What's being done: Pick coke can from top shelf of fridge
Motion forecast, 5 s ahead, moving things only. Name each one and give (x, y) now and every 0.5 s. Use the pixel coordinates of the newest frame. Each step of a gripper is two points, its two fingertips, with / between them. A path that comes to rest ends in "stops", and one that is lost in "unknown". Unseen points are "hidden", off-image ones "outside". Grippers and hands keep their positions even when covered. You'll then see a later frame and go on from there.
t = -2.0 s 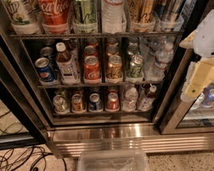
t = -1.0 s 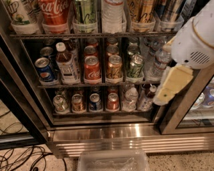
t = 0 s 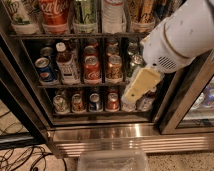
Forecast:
robot gripper: (125, 101)/(140, 43) (89, 100)/(117, 43) (57, 82)/(93, 27) (35, 65)/(77, 11) (28, 59)/(73, 3) (28, 53)/(81, 1) (28, 46)/(90, 0) (37, 42)/(103, 3) (36, 40)/(105, 0) (38, 40)/(103, 3) (43, 43)/(91, 14)

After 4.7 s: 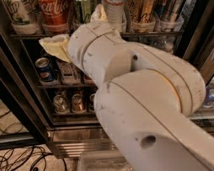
robot gripper: (40, 41)/(100, 5) (45, 44)/(87, 18) (42, 48)/(75, 26) (33, 54)/(72, 27) (21, 64)/(82, 22) (19, 60)/(76, 23) (20, 53)/(66, 23) (20, 45)/(59, 18) (20, 34)/(55, 10) (18, 30)/(56, 5) (12, 33)/(63, 2)

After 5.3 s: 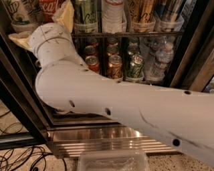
robot gripper: (9, 36)/(69, 0) (14, 37)/(77, 1) (19, 33)/(76, 1) (23, 27)/(71, 0) (27, 21)/(65, 0) (27, 21)/(64, 1) (27, 21)/(63, 3) (29, 14)/(64, 0) (32, 9)/(67, 0) (33, 10)/(67, 0) (32, 10)/(65, 0)

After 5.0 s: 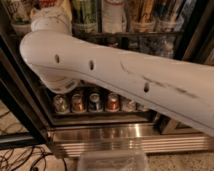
red Coca-Cola can: (54, 12) (53, 11) (52, 11) (51, 9) (48, 3) (53, 1) (58, 0) (62, 5) (65, 14) (69, 19) (77, 17)
robot gripper: (32, 10)/(65, 0) (33, 10)/(62, 0) (33, 10)/(61, 0) (32, 7)/(60, 0) (26, 0)/(57, 0) (31, 0)/(64, 0) (35, 0)/(70, 0) (40, 6)/(75, 0) (46, 16)/(79, 3) (53, 22)/(82, 6) (61, 21)/(86, 3)

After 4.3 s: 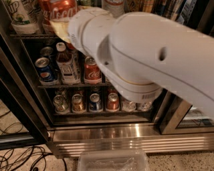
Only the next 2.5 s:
red Coca-Cola can: (67, 19) (74, 17) (82, 15) (87, 17) (85, 28) (84, 38)
robot gripper: (50, 22)/(80, 7) (58, 21)/(85, 4) (66, 21)/(89, 2) (71, 24)/(92, 3) (69, 35)/(91, 11) (67, 46)/(90, 19)

